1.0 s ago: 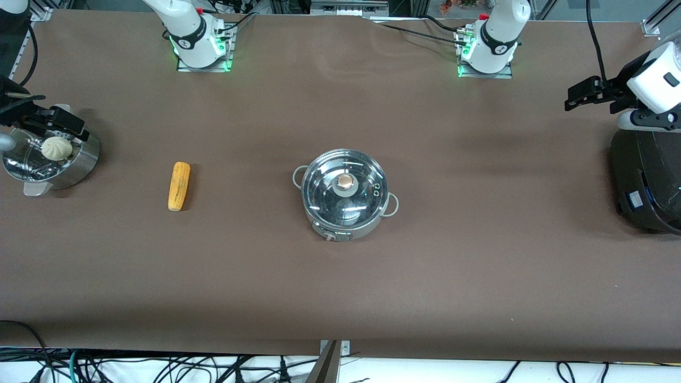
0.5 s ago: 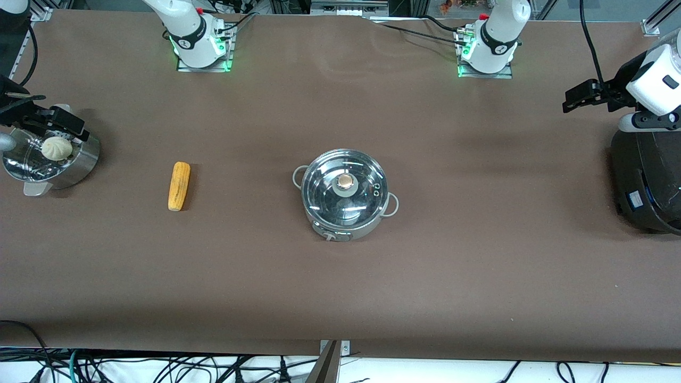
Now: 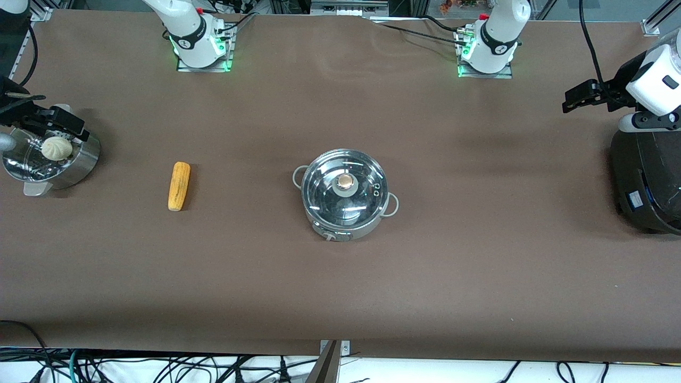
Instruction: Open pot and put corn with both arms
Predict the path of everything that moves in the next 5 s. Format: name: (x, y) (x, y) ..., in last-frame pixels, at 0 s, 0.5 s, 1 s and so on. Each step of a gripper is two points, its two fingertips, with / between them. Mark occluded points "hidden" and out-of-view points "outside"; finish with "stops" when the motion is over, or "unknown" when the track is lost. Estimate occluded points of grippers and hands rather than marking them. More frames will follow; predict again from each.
robot's left gripper: (565, 108)/(606, 107) (565, 108)/(606, 107) (565, 111)/(607, 110) (531, 148)/(570, 149) (436, 179)/(471, 181) (340, 167)/(374, 169) (322, 170)/(354, 172) (328, 177)/(359, 179) (331, 180)/(357, 180) stops
robot's right gripper: (46, 133)/(85, 138) (46, 133)/(85, 138) (48, 132)/(87, 136) (49, 131)/(88, 136) (81, 151)/(116, 154) (136, 183)/(164, 186) (153, 189)/(179, 193) (165, 189)/(190, 193) (174, 189)/(187, 191) (157, 191)/(170, 194) (153, 187)/(164, 188)

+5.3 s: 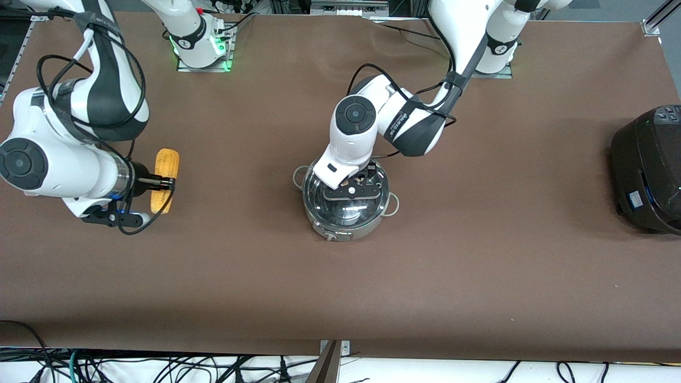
yellow corn cob: (164, 181) (206, 174) (264, 183) (305, 182) (346, 182) (340, 187) stops
glass pot lid with knob: (346, 189) (356, 186) (449, 222) (480, 231) (511, 240) (502, 239) stops
robot's left gripper: (337, 181)/(354, 181) (348, 176)/(366, 175) (440, 212)/(459, 216) (514, 228)/(533, 235) (508, 232)/(524, 238) (500, 231)/(515, 237) (501, 232)/(520, 239) (520, 190)/(556, 196) (562, 127)/(605, 129) (556, 100)/(599, 101) (554, 99)/(596, 100)
robot's right gripper: (161, 184)/(172, 185) (202, 177)/(212, 180) (256, 185)/(265, 191) (326, 185)/(334, 191) (340, 183)/(348, 188) (335, 188)/(343, 192) (330, 185)/(350, 194) (321, 174)/(349, 187) (240, 170)/(275, 179) (111, 153)/(155, 155) (89, 149)/(129, 149)

